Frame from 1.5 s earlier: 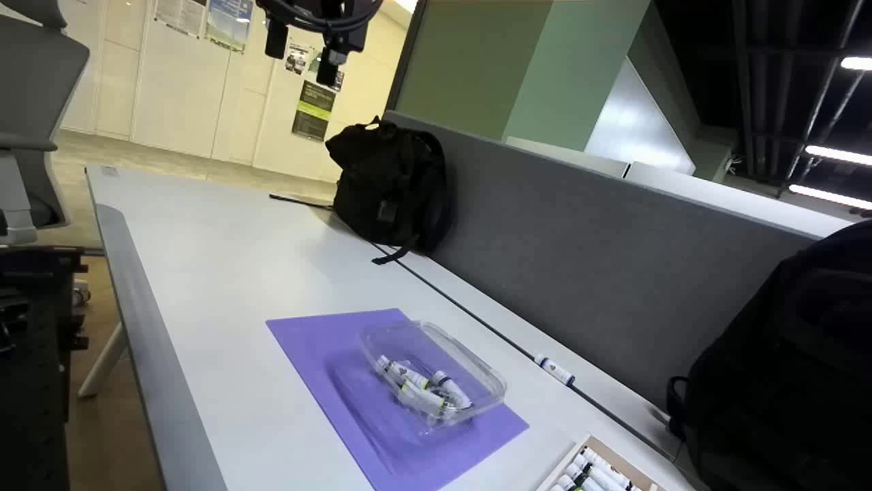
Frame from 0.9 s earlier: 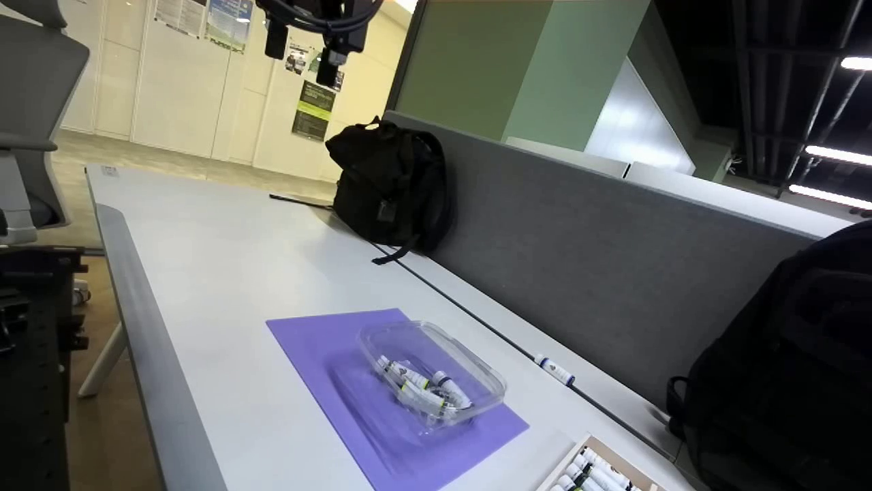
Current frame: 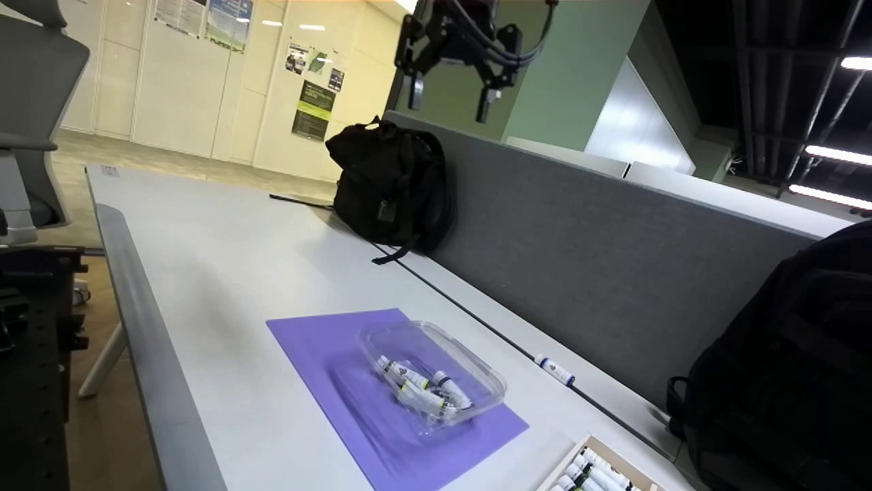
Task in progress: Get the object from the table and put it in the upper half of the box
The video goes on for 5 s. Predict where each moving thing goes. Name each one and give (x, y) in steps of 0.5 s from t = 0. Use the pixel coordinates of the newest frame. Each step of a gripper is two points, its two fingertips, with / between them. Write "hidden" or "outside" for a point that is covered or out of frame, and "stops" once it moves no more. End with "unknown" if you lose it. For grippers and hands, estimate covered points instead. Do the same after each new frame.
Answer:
gripper: (479, 121)/(418, 110) (552, 135)/(490, 139) (552, 131)/(489, 134) (559, 138)/(496, 141) (645, 165)/(583, 178) (660, 196)/(606, 201) (660, 196)/(606, 202) (650, 223)/(606, 229) (649, 286)/(616, 295) (651, 280)/(618, 289) (644, 286)/(615, 300)

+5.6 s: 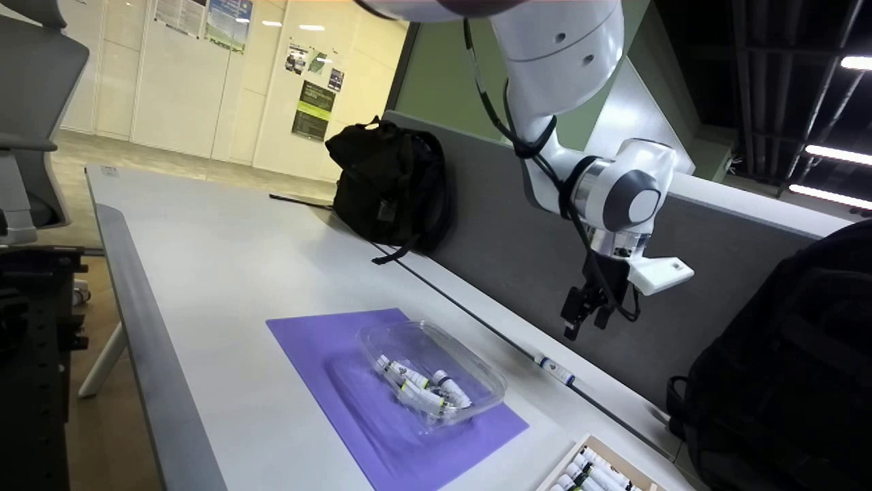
gripper: (599, 328)/(571, 339) (568, 350)/(542, 358) (556, 363)/(532, 370) (557, 363)/(545, 366) (555, 364)/(555, 364) (533, 367)/(533, 367) (528, 334)/(526, 334) (565, 330)/(550, 333) (565, 359)/(539, 363) (572, 364)/(546, 370) (574, 372)/(549, 379)

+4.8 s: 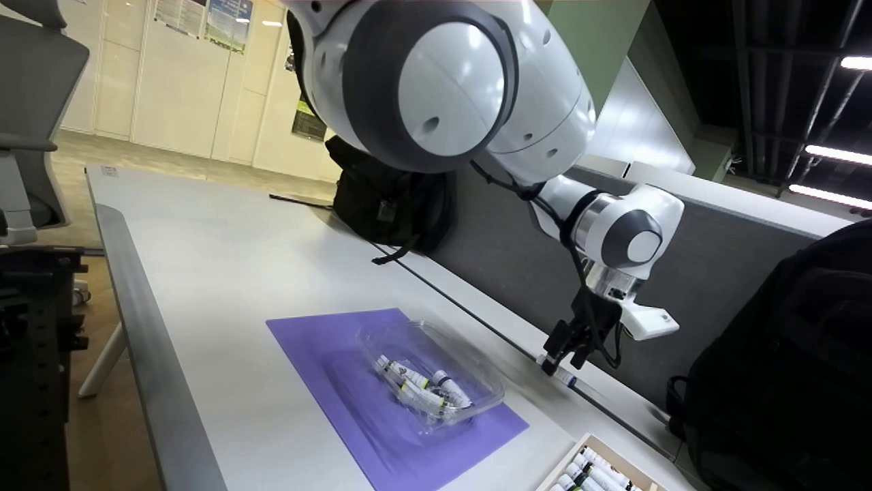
white paint tube with blue bands: (556, 371) (556, 371) (556, 371) (551, 369) (546, 367) (542, 365) (541, 364) (540, 363) (540, 363) (568, 354) (647, 363)
gripper: (574, 367)/(548, 374) (573, 376)/(548, 384) (575, 375)/(552, 386) (567, 374)/(544, 384) (550, 375)/(528, 381) (550, 375)/(523, 377) (552, 374)/(514, 366) (553, 375)/(518, 362) (545, 375)/(531, 369) (561, 367)/(548, 362) (665, 366)/(653, 367)

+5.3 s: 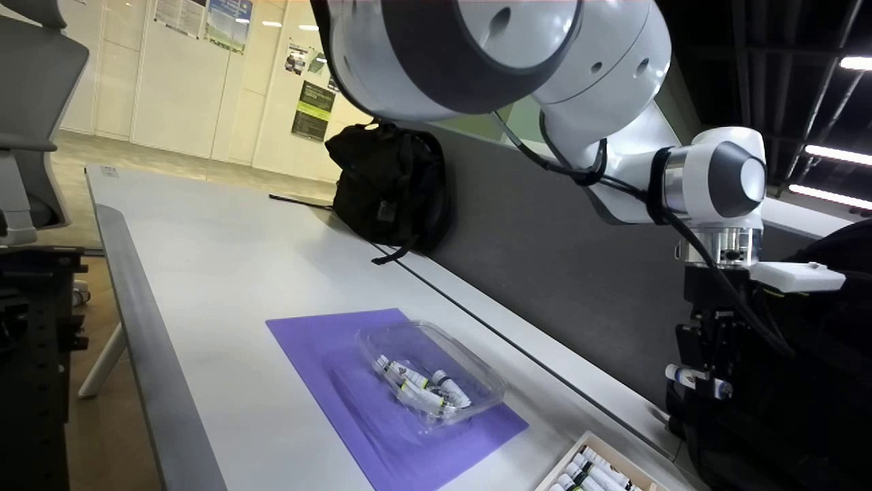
white paint tube with blue bands: (698, 382) (693, 380) (694, 398) (711, 425) (700, 452) (681, 470) (683, 483) (672, 488) (668, 488) stops
gripper: (715, 393)/(704, 396) (712, 391)/(702, 394) (711, 409)/(702, 413) (734, 436)/(729, 443) (715, 468)/(713, 476) (691, 486)/outside outside outside outside outside outside

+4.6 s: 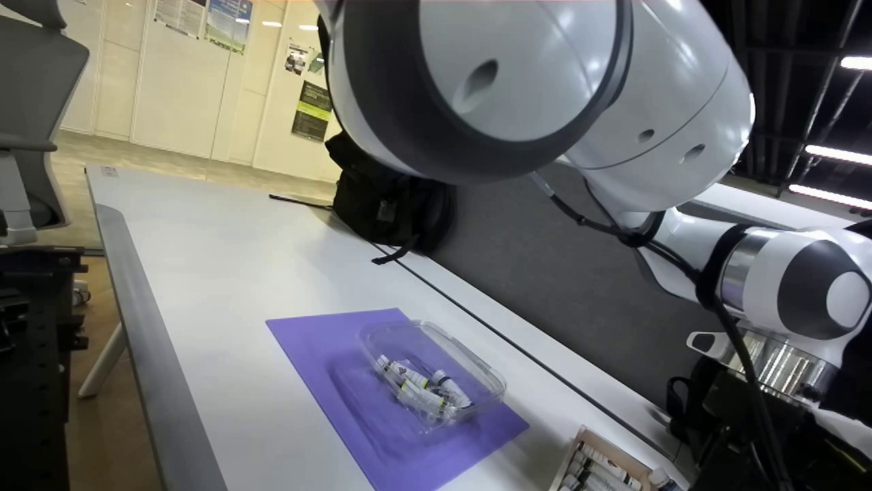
wooden box of paint tubes: (602, 469) (602, 469) (608, 470) (614, 470) (620, 471) stops
gripper: outside outside outside outside (711, 478)/outside (681, 466)/(683, 479) (646, 458)/(646, 459) (650, 470)/(651, 470) (667, 481)/(667, 482) (678, 483)/(678, 483) (678, 481)/(678, 481)

